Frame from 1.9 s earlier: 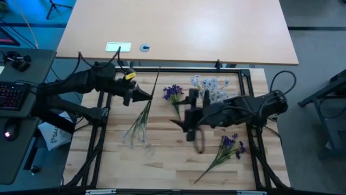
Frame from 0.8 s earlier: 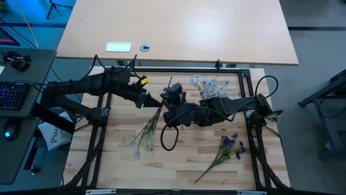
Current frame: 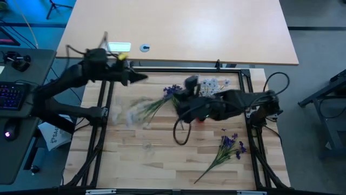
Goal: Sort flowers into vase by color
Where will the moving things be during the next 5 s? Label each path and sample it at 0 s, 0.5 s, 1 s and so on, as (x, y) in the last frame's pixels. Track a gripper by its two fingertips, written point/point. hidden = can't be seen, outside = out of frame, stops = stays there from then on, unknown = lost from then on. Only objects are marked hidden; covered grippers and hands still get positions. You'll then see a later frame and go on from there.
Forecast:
white flower bunch with long spreading stems: (151, 109) (171, 114) (187, 114) (203, 115) (197, 113) (187, 108) (178, 108) (171, 111) (164, 114) (166, 110) (167, 107)
robot's left gripper: (147, 76)/(148, 76) (145, 80)/(146, 81) (153, 91)/(153, 92) (153, 90)/(153, 91) (153, 89)/(153, 90) (162, 122)/(162, 122) (173, 118)/(173, 125) (176, 122)/(174, 131) (179, 124)/(177, 131) (174, 127)/(174, 127) (177, 119)/(177, 119)
robot's right gripper: (175, 93)/(175, 93) (195, 119)/(195, 119) (189, 144)/(189, 144) (215, 137)/(215, 137) (210, 129)/(210, 129) (196, 125)/(196, 125) (181, 133)/(181, 133) (175, 131)/(175, 131) (174, 132)/(174, 132) (180, 133)/(178, 127) (178, 127)/(177, 118)

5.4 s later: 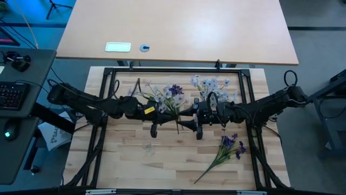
white flower bunch with long spreading stems: (169, 103) (173, 102) (176, 102) (185, 101) (190, 99) (194, 97) (198, 95) (200, 90) (199, 91) (201, 88) (201, 87)
robot's left gripper: (178, 117)/(178, 117) (181, 115)/(181, 115) (181, 115)/(181, 116) (170, 113)/(170, 118) (165, 118)/(165, 122) (165, 108)/(166, 112) stops
robot's right gripper: (177, 122)/(177, 115) (177, 122)/(177, 117) (177, 120)/(177, 120) (190, 117)/(190, 117) (202, 141)/(202, 141) (194, 127)/(194, 127) (197, 105)/(197, 105) (199, 100)/(199, 100) (198, 104)/(198, 104) (199, 101)/(199, 101) (201, 102)/(201, 102)

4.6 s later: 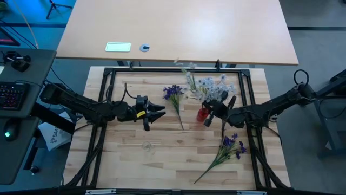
white flower bunch with long spreading stems: (201, 88) (201, 87) (201, 87) (201, 87) (201, 87) (204, 89) (204, 91) (203, 92) (203, 93) (202, 94) (205, 95)
robot's right gripper: (200, 100)/(200, 100) (202, 101)/(202, 101) (201, 99)/(201, 99) (200, 100)/(200, 100) (201, 101)/(201, 101) (203, 103)/(203, 103) (202, 106)/(202, 106) (200, 109)/(201, 107) (197, 108)/(201, 102) (198, 105)/(200, 102) (201, 105)/(202, 104)

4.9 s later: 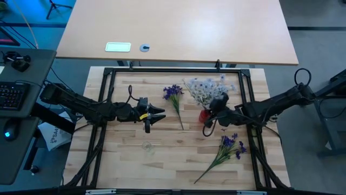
white flower bunch with long spreading stems: (205, 95) (203, 95) (207, 94) (206, 95) (206, 96) (205, 97) (207, 97) (210, 98) (212, 100) (215, 101) (215, 101)
dense white flower bunch: (214, 94) (213, 94) (216, 94) (217, 95) (218, 96) (219, 97) (221, 100) (224, 105) (226, 112) (227, 119) (227, 120)
red vase: (205, 115) (204, 116) (205, 116) (205, 117) (205, 117) (205, 117) (206, 118) (207, 119) (208, 121) stops
robot's left gripper: (165, 112)/(166, 116) (165, 112)/(166, 116) (165, 112)/(166, 116) (165, 112)/(166, 116) (165, 112)/(166, 116) (165, 112)/(166, 116) (165, 112)/(166, 116) (165, 112)/(166, 116) (165, 111)/(166, 115) (166, 110)/(167, 115) (189, 123)/(189, 129)
robot's right gripper: (202, 104)/(202, 104) (200, 106)/(201, 105) (203, 101)/(207, 95) (203, 107)/(206, 97) (204, 119)/(204, 109) (214, 119)/(210, 110) (218, 132)/(214, 126) (230, 139)/(222, 136) (229, 127)/(218, 123) (223, 125)/(214, 119) (213, 118)/(207, 111)

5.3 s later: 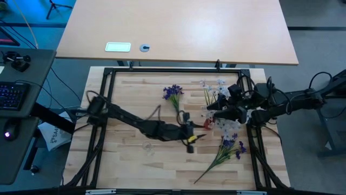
dense white flower bunch: (227, 119) (227, 118) (228, 116) (228, 113) (227, 111) (228, 114) (233, 117) (235, 118) (234, 119) (230, 120) (226, 121)
robot's left gripper: (205, 127)/(206, 133) (218, 124)/(220, 130) (219, 117)/(221, 122) (219, 116)/(219, 116) (217, 116)/(217, 116) (217, 116)/(217, 116) (217, 115)/(217, 115) (217, 114)/(217, 114) (219, 113)/(220, 117) (221, 104)/(223, 112) (221, 101)/(223, 109)
robot's right gripper: (214, 115)/(207, 108) (214, 115)/(207, 109) (214, 115)/(207, 108) (214, 114)/(207, 108) (224, 108)/(214, 102) (230, 122)/(219, 119) (249, 117)/(235, 116) (246, 112)/(233, 111) (242, 113)/(230, 112) (236, 116)/(224, 114) (226, 117)/(216, 114)

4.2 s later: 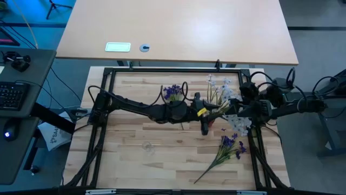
dense white flower bunch: (232, 119) (229, 120) (225, 121) (221, 122) (221, 120) stops
robot's left gripper: (220, 108)/(222, 114) (221, 104)/(223, 112) (221, 103)/(222, 110) (221, 107)/(221, 107) (219, 108)/(219, 108) (220, 103)/(221, 105) (205, 87)/(207, 96) (177, 82)/(181, 89) (166, 97)/(171, 100) (170, 113)/(175, 114) (175, 108)/(180, 109)
robot's right gripper: (237, 115)/(226, 113) (232, 116)/(221, 113) (225, 117)/(215, 114) (225, 117)/(215, 113) (235, 106)/(223, 101) (235, 102)/(222, 97) (234, 102)/(222, 97) (219, 93)/(209, 89) (195, 76)/(196, 70) (188, 65)/(195, 61) (195, 67)/(202, 62)

